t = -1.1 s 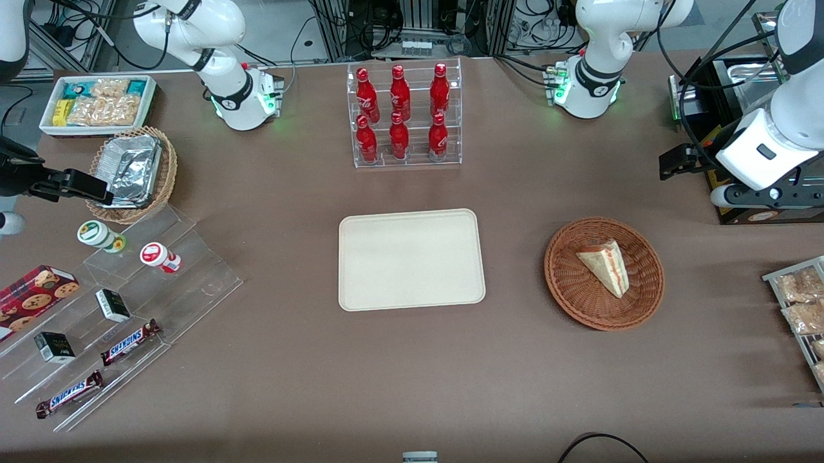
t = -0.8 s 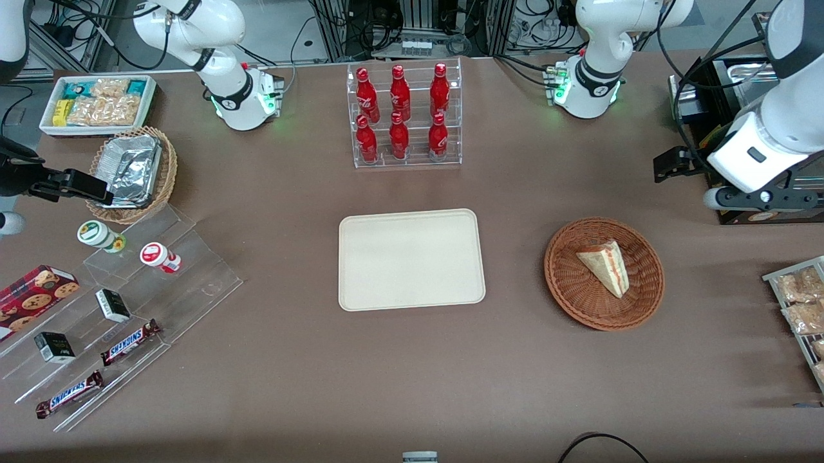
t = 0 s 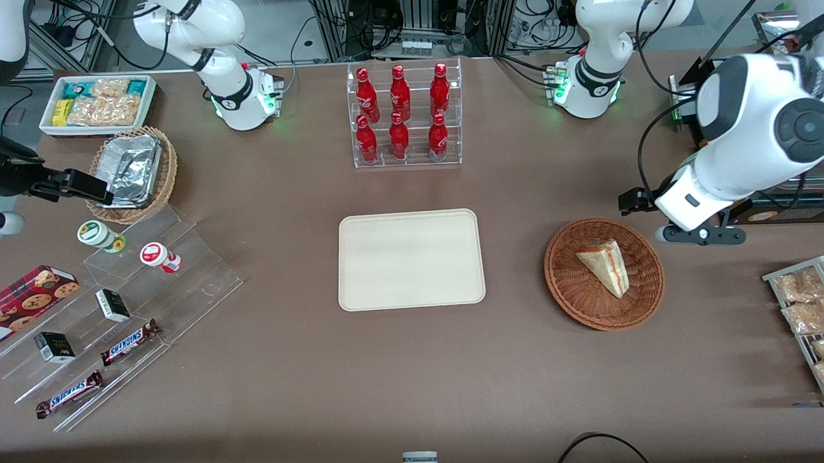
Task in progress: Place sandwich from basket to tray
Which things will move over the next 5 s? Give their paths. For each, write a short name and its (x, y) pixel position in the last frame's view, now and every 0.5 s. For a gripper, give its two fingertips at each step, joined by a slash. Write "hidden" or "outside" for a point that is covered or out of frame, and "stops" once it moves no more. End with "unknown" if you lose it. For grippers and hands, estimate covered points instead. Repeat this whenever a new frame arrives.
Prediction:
wrapped triangular sandwich: (606, 266) (606, 266) (606, 266) (606, 266) (606, 266) (606, 266) (604, 266) (582, 267) (561, 268) (535, 268) (478, 264)
gripper: (625, 211)/(670, 213) (610, 230)/(651, 231) (603, 236)/(642, 237) (600, 246)/(636, 237) (599, 259)/(624, 239) (596, 258)/(622, 238) (593, 262)/(615, 245) (601, 261)/(609, 255) (589, 252)/(595, 250) (532, 249)/(538, 248) (470, 245)/(475, 244)

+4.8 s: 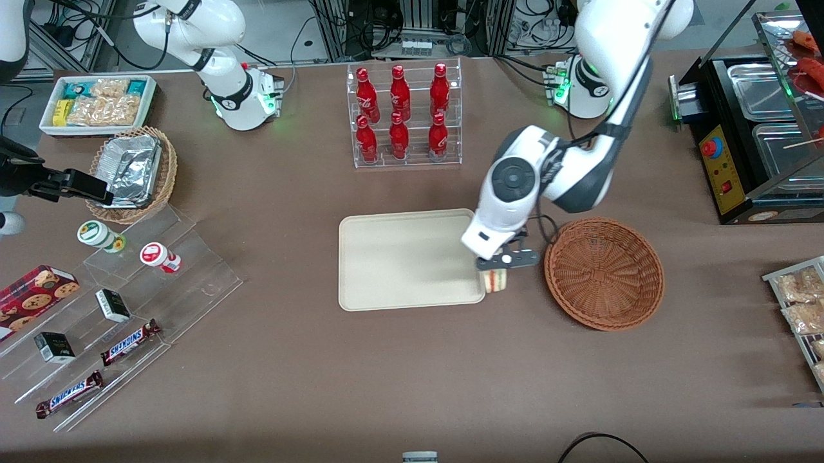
wrapped triangular sandwich: (492, 265) (453, 262) (426, 260) (415, 259) stops
gripper: (491, 246)/(497, 245) (443, 244)/(448, 244) (418, 244)/(423, 243) (412, 245)/(417, 244) (410, 244)/(415, 243) (398, 250)/(424, 244) (397, 249)/(433, 241) (434, 258)/(473, 252) (502, 254)/(544, 255) (573, 241)/(617, 246) (619, 212)/(666, 218)

